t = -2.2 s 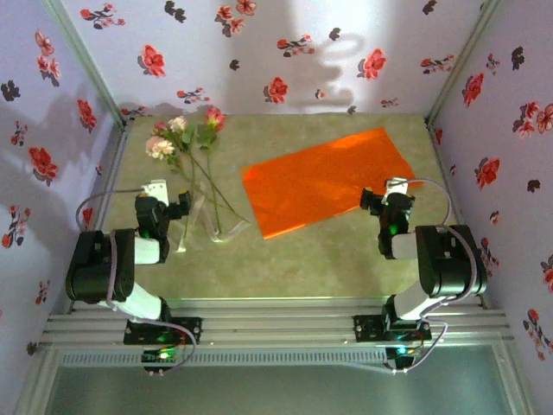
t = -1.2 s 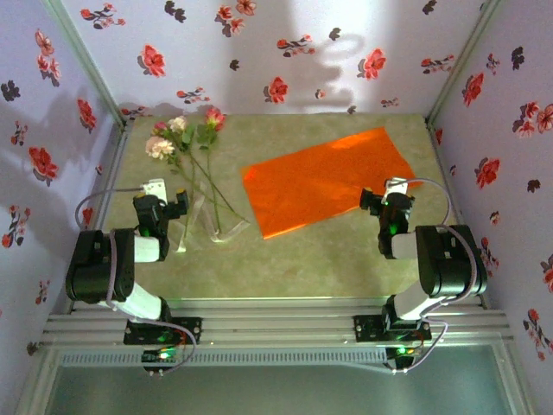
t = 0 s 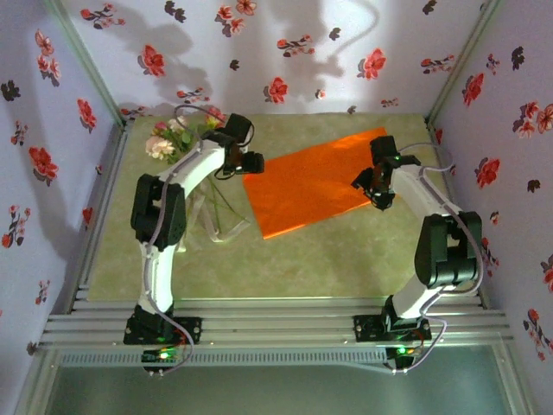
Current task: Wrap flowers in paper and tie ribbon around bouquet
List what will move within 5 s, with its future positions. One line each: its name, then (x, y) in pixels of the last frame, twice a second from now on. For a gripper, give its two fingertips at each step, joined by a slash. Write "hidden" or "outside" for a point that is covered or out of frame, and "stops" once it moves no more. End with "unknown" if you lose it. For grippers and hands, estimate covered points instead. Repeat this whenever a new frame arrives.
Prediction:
orange wrapping paper: (326, 182) (326, 182) (327, 182) (334, 181) (337, 180) (339, 191) (336, 197) (328, 185) (323, 178) (319, 191) (318, 194)
robot's left gripper: (237, 170)/(257, 168) (239, 173)/(255, 174) (254, 171)/(254, 171) (289, 186)/(289, 186) (305, 201)/(305, 201) (263, 165)/(278, 163) (301, 205)/(309, 202) (259, 176)/(265, 172) (250, 175)/(255, 170) (252, 178)/(260, 171) (281, 217)/(288, 210)
robot's right gripper: (360, 189)/(376, 202) (357, 197)/(371, 210) (355, 196)/(368, 209) (318, 161)/(335, 182) (302, 173)/(309, 183) (325, 199)/(325, 200) (334, 208)/(335, 208) (340, 208)/(340, 208) (346, 260)/(354, 268) (361, 222)/(371, 231) (348, 224)/(353, 229)

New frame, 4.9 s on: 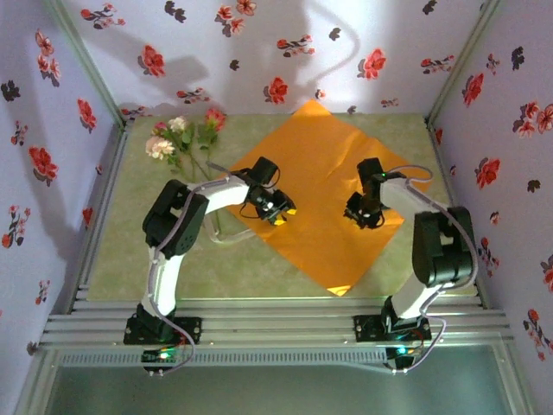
large coral pink rose: (211, 161) (211, 161) (211, 161) (211, 161) (210, 161) (212, 149) (250, 134) (303, 144) (305, 160) stops
robot's left gripper: (285, 219)/(293, 212) (270, 220)/(278, 211) (222, 170)/(233, 160) (204, 175)/(216, 171) (207, 172)/(208, 172) (206, 159)/(206, 159) (252, 142)/(252, 142) (299, 166)/(299, 166) (289, 173)/(304, 167) (201, 142)/(209, 138) (174, 175)/(187, 171)
robot's right gripper: (350, 219)/(354, 223) (344, 243)/(351, 247) (351, 245)/(358, 249) (353, 244)/(361, 249) (353, 242)/(361, 247) (354, 243)/(362, 247) (354, 241)/(363, 245) (355, 240)/(364, 245) (354, 235)/(364, 240) (353, 226)/(364, 231) (350, 221)/(360, 226)

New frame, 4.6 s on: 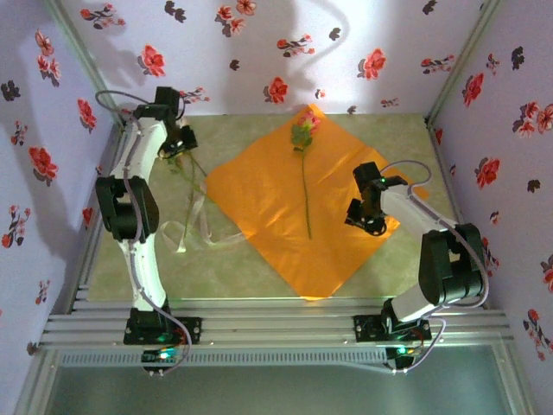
small magenta rose: (196, 165) (196, 165) (196, 165) (196, 165) (196, 165) (196, 165) (197, 165) (194, 156) (219, 142) (292, 144) (326, 156)
robot's left gripper: (184, 151)/(193, 147) (174, 176)/(186, 170) (180, 180)/(187, 175) (181, 166)/(190, 162) (188, 168)/(196, 166) (194, 166)/(201, 162) (199, 169)/(201, 167) (197, 158)/(197, 158) (183, 140)/(183, 140) (294, 135)/(294, 135) (328, 164)/(328, 164)

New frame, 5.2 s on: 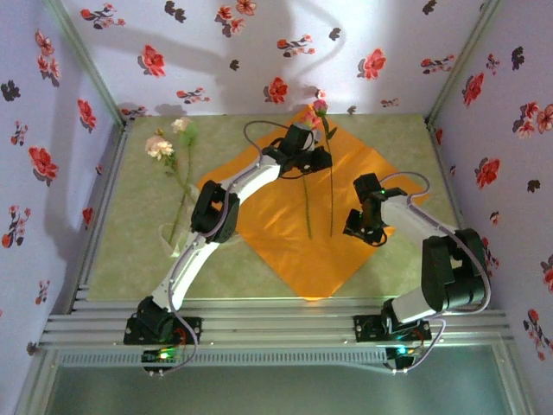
white rose: (186, 172) (186, 172) (186, 172) (184, 171) (180, 168) (198, 137) (284, 145) (328, 163) (334, 170) stops
robot's left gripper: (330, 164)/(332, 163) (311, 157)/(323, 153) (183, 149)/(194, 146) (182, 174)/(194, 174) (186, 172)/(186, 172) (176, 134)/(176, 134) (320, 147)/(320, 147) (322, 162)/(330, 158) (299, 143)/(314, 137) (165, 158)/(179, 152) (171, 179)/(184, 175)
robot's right gripper: (350, 234)/(360, 239) (349, 234)/(359, 239) (347, 227)/(357, 232) (348, 227)/(359, 231) (349, 229)/(360, 233) (349, 228)/(360, 233) (349, 228)/(360, 233) (350, 229)/(361, 234) (349, 230)/(360, 235) (347, 219)/(358, 224) (347, 220)/(358, 226)

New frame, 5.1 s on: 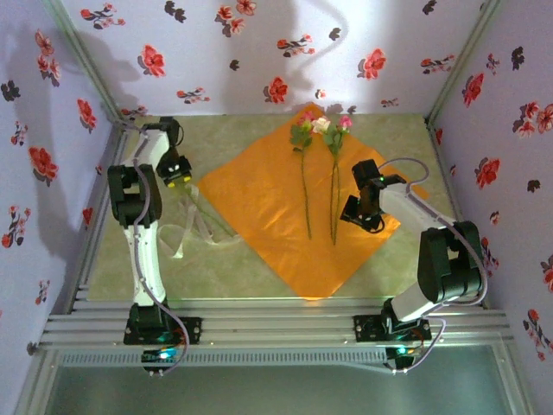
peach flower: (181, 178) (174, 176) (240, 142) (310, 150) (313, 164) (310, 169) stops
robot's left gripper: (175, 184)/(184, 181) (172, 175)/(173, 175) (213, 141)/(214, 141) (320, 154)/(321, 153) (306, 162)/(320, 159) (267, 201)/(283, 192) (257, 261)/(270, 247) (270, 251)/(276, 243) (267, 254)/(276, 241) (275, 259)/(284, 240) (284, 213)/(294, 207)
robot's right gripper: (347, 220)/(358, 226) (347, 220)/(358, 226) (347, 220)/(358, 226) (348, 220)/(360, 226) (348, 223)/(360, 229) (338, 227)/(351, 232) (345, 240)/(359, 248) (352, 260)/(364, 271) (351, 253)/(351, 253) (352, 245)/(352, 246) (354, 242)/(354, 243)

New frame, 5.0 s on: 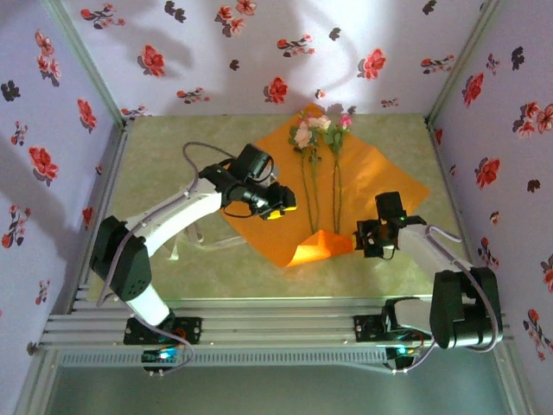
robot's left gripper: (285, 213)/(295, 207) (288, 232)/(299, 242) (286, 239)/(295, 250) (296, 230)/(296, 230) (296, 221)/(296, 221) (296, 217)/(296, 217) (297, 211)/(298, 211) (257, 224)/(274, 219) (265, 240)/(273, 226) (262, 241)/(268, 229) (262, 232)/(262, 232)
robot's right gripper: (354, 242)/(354, 243) (355, 240)/(355, 241) (356, 240)/(356, 240) (356, 198)/(364, 213) (335, 207)/(350, 205) (328, 218)/(342, 209) (331, 215)/(331, 214) (332, 213)/(332, 213) (332, 213)/(332, 212) stops

